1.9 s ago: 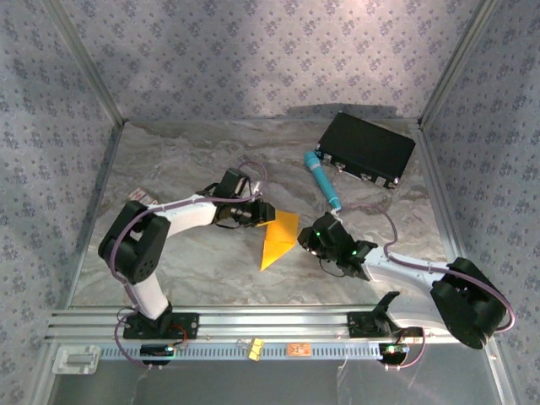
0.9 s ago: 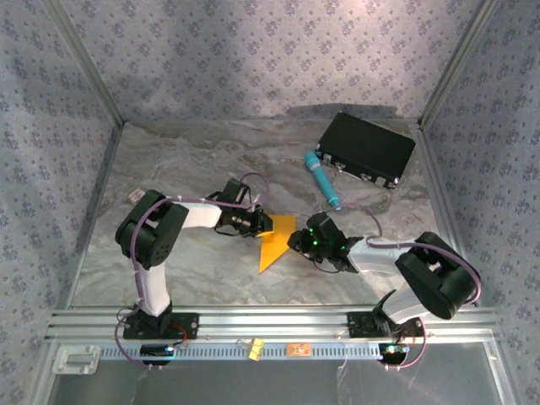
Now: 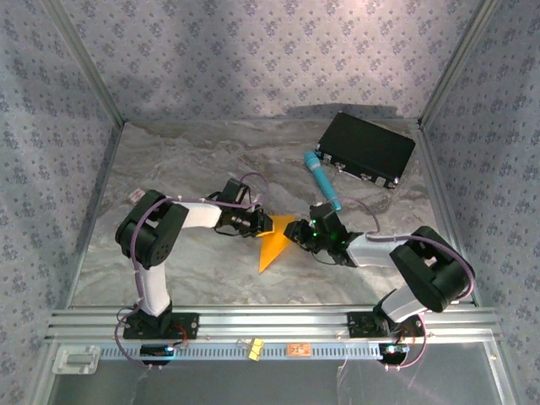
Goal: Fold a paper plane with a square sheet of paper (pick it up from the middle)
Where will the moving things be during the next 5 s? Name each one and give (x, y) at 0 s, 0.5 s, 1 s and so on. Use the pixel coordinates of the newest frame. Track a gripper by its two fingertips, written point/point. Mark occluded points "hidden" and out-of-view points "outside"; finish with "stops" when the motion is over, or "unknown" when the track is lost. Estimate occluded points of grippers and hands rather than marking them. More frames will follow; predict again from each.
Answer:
robot's left gripper: (272, 232)/(274, 231) (272, 232)/(274, 231) (272, 232)/(274, 231) (272, 232)/(274, 231) (269, 227)/(274, 224) (273, 230)/(275, 229) (271, 238)/(272, 238) (271, 239)/(272, 238) (270, 236)/(273, 235) (269, 237)/(279, 239) (264, 252)/(275, 261)

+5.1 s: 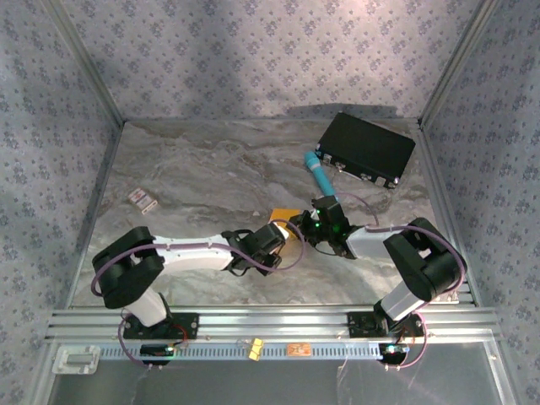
robot's left gripper: (264, 252)/(274, 261) (263, 250)/(269, 255) (263, 250)/(269, 255) (263, 249)/(268, 254) (264, 251)/(266, 252) (267, 251)/(267, 251) (271, 252)/(271, 252) stops
robot's right gripper: (286, 225)/(286, 226) (286, 225)/(286, 226) (286, 225)/(286, 226) (286, 225)/(286, 226) (286, 225)/(286, 226) (290, 221)/(298, 228) (304, 224)/(314, 232) (306, 227)/(316, 235) (306, 228)/(315, 236) (300, 232)/(308, 238) (284, 232)/(287, 233)

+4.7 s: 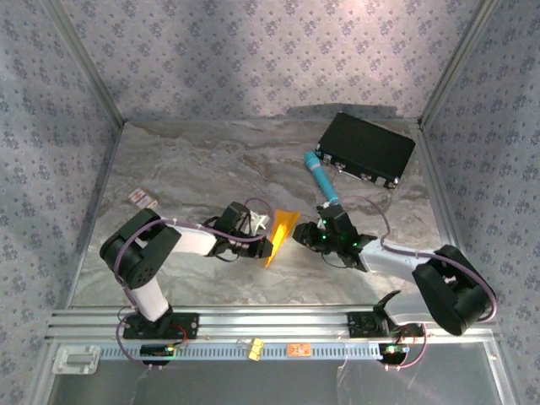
robot's right gripper: (294, 233)/(298, 236) (279, 231)/(282, 232) stops

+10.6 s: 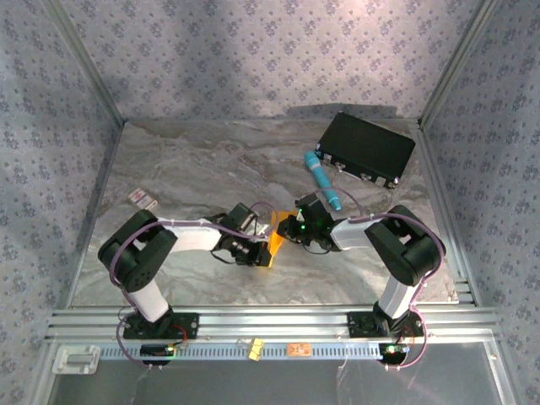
orange folded paper: (279, 232) (279, 232) (279, 232) (279, 234) (275, 242) stops
robot's left gripper: (270, 266)/(270, 266) (265, 267)/(265, 267) (278, 244)/(278, 244) (276, 248)/(276, 248) (272, 258)/(272, 258) (270, 259)/(270, 259) (270, 259)/(270, 259) (270, 259)/(270, 259) (270, 259)/(270, 259) (269, 259)/(269, 259) (274, 247)/(274, 247)
robot's right gripper: (278, 232)/(280, 233) (278, 232)/(280, 232) (278, 231)/(280, 232) (277, 231)/(280, 232) (283, 229)/(285, 230) (277, 240)/(279, 241) (284, 231)/(286, 232) (293, 225)/(295, 226) (298, 215)/(300, 216) (286, 233)/(286, 234) (285, 233)/(286, 233)

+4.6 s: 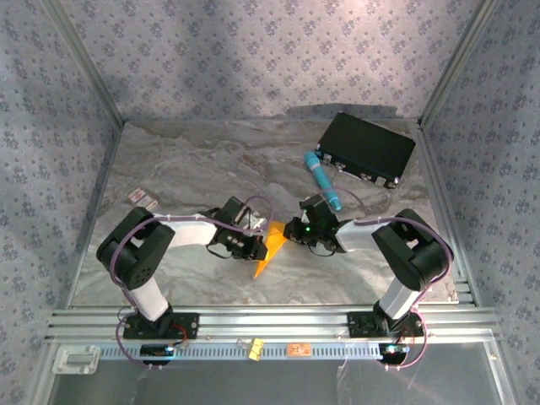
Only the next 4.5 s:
robot's left gripper: (267, 259)/(267, 259) (277, 247)/(277, 247) (277, 253)/(277, 253) (269, 257)/(269, 257) (262, 266)/(262, 266) stops
robot's right gripper: (285, 233)/(286, 233) (285, 233)/(286, 233) (285, 233)/(286, 233) (285, 232)/(286, 233) (285, 231)/(286, 232) (269, 241)/(270, 242) (274, 242)/(276, 242) (288, 226)/(289, 227) (296, 219)/(298, 220) (300, 219)/(303, 221)

